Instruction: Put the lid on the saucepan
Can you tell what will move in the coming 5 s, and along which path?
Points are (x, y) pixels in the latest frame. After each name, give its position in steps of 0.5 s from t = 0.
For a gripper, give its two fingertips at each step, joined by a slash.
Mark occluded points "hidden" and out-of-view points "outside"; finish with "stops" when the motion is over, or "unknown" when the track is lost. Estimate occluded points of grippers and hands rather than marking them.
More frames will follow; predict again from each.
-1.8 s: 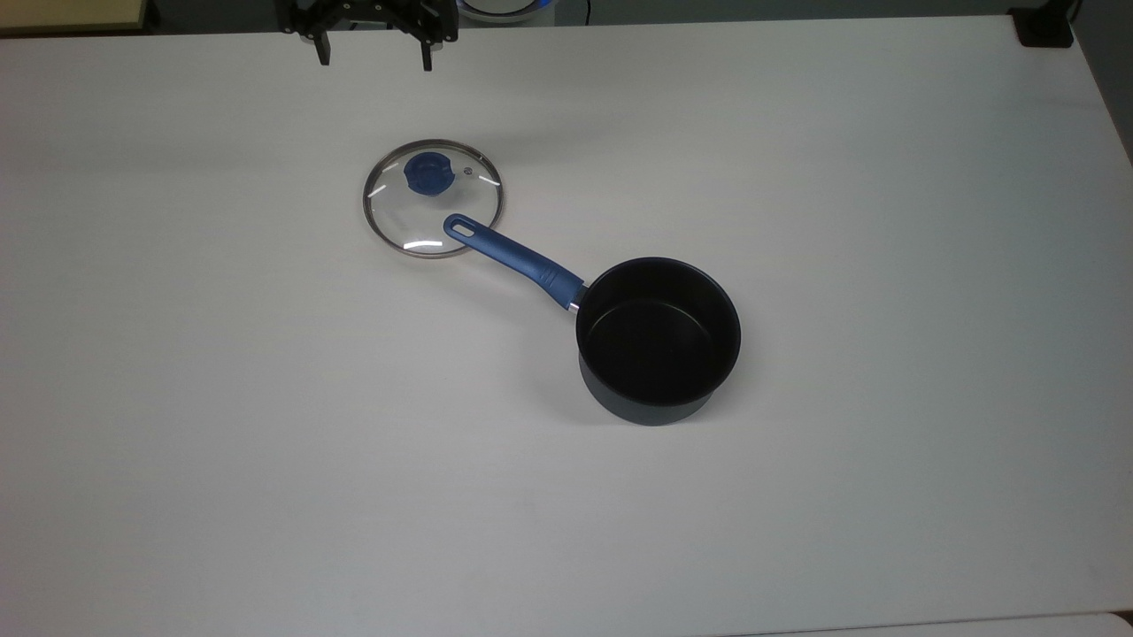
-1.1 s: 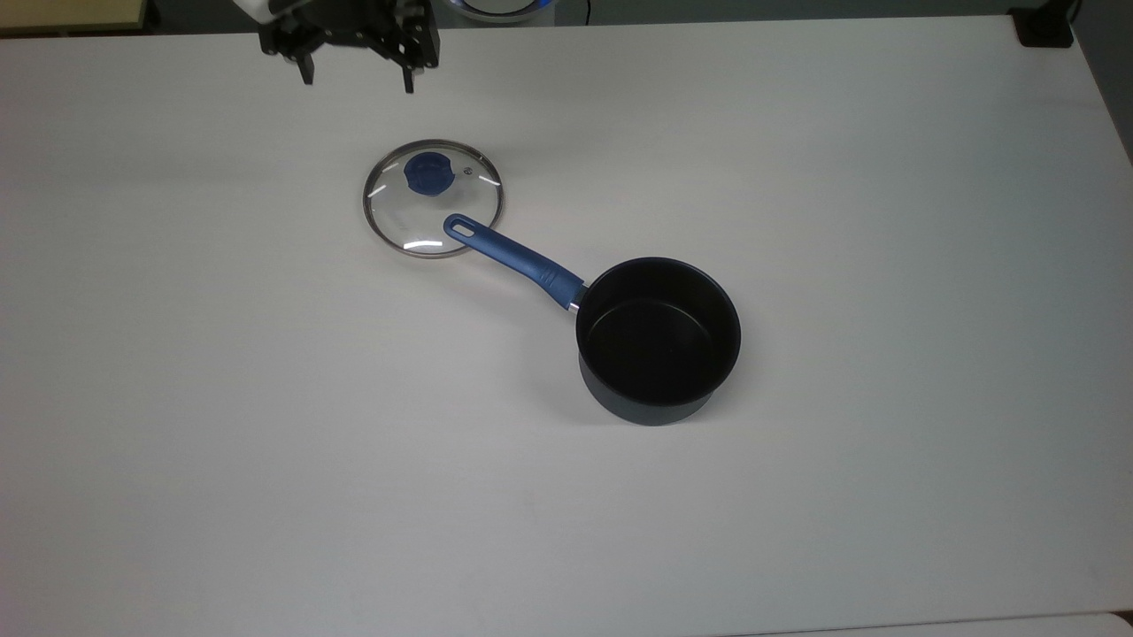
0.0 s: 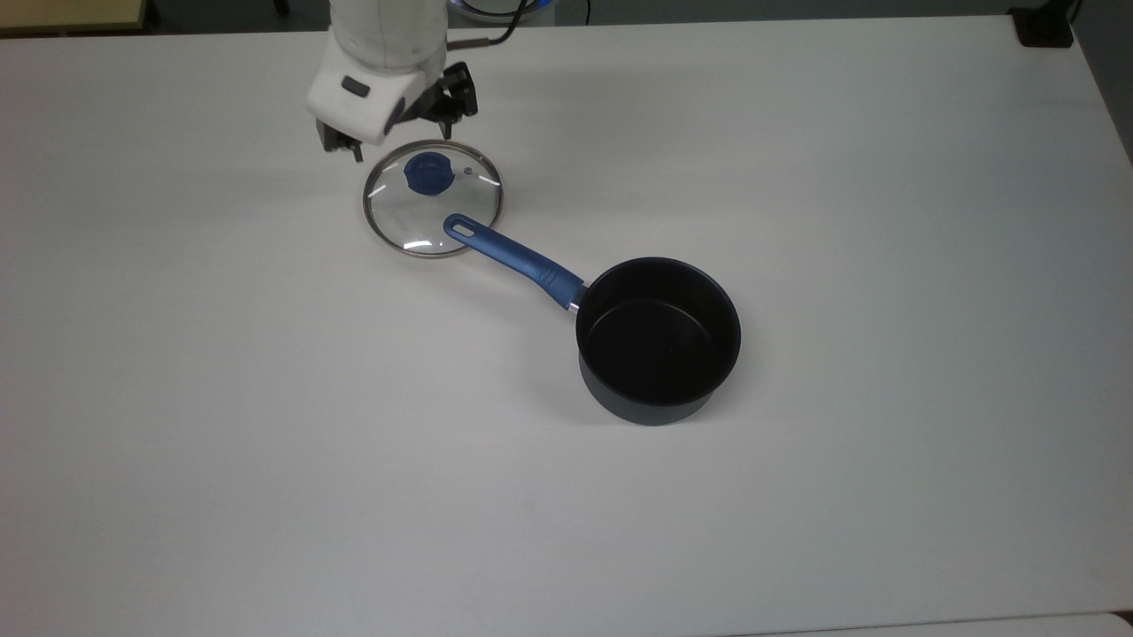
glass lid with blue knob: (434, 196) (434, 196) (434, 196) (434, 196) (434, 196) (434, 196) (434, 196) (432, 196) (429, 191) (412, 171) (396, 157)
gripper: (360, 151)/(440, 130) (396, 188)/(466, 164) (402, 184)/(465, 160) (399, 186)/(458, 165) (399, 196)/(457, 176) (398, 190)/(456, 171) (398, 187)/(454, 168) (404, 183)/(447, 169) (403, 177)/(448, 163) (386, 152)/(433, 139) (361, 140)/(410, 129)

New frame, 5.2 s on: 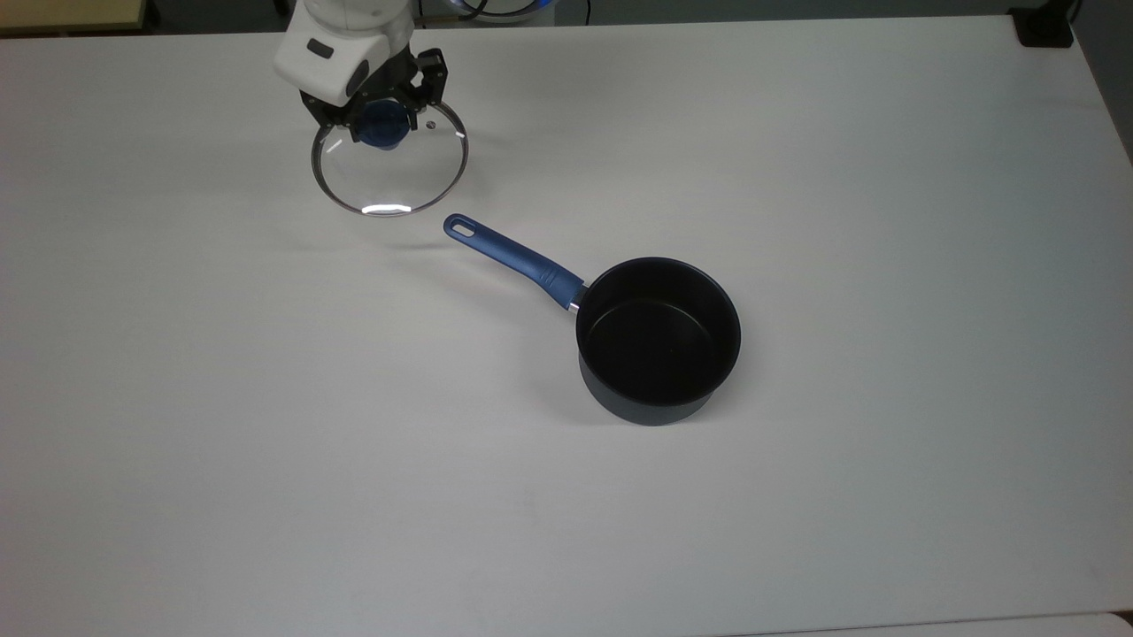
glass lid with blue knob: (390, 152) (400, 156) (457, 189) (512, 227) (564, 241) (607, 255) (626, 277) (641, 315) (664, 314) (664, 322) (661, 323)
gripper: (358, 134)/(409, 123) (365, 134)/(418, 123) (421, 163)/(476, 152) (477, 200)/(532, 192) (535, 217)/(589, 210) (576, 228)/(631, 223) (597, 241)/(653, 237) (613, 287)/(669, 286) (637, 286)/(692, 284) (638, 294)/(693, 292) (636, 298)/(691, 296)

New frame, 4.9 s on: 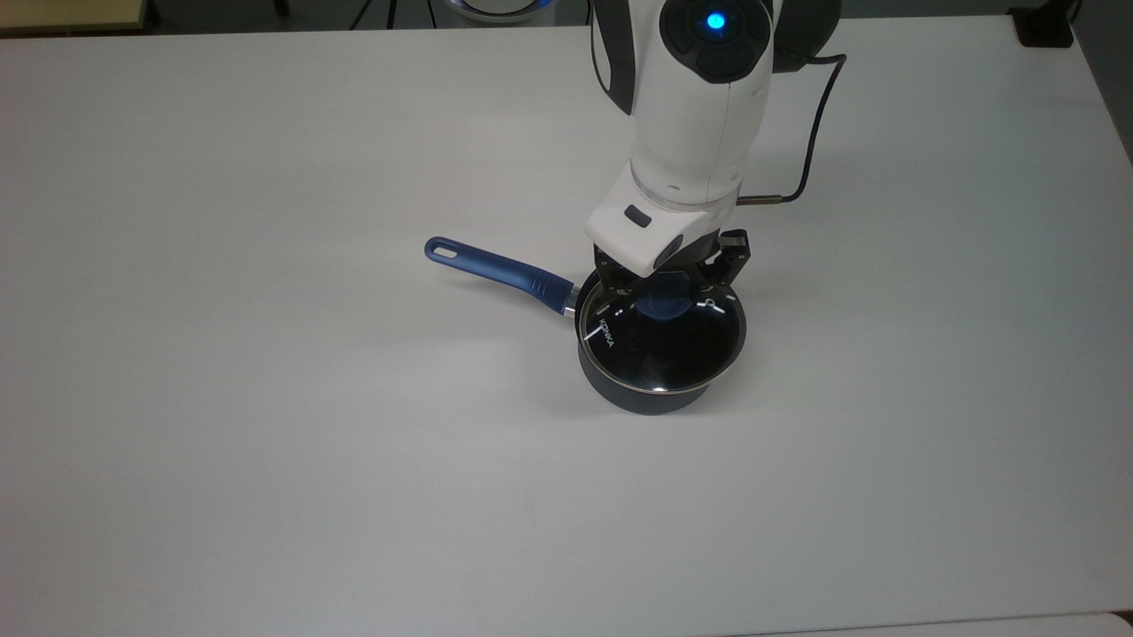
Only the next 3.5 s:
glass lid with blue knob: (662, 326) (655, 303) (652, 298) (647, 288) (642, 280) (637, 274) stops
black saucepan with blue handle: (634, 322) (625, 303) (623, 299) (618, 292) (614, 286) stops
gripper: (636, 298)/(691, 296) (631, 279)/(685, 275) (630, 272)/(683, 268) (621, 256)/(673, 252) (620, 255)/(672, 251) (597, 238)/(658, 234) (584, 227)/(662, 223) (564, 183)/(650, 179)

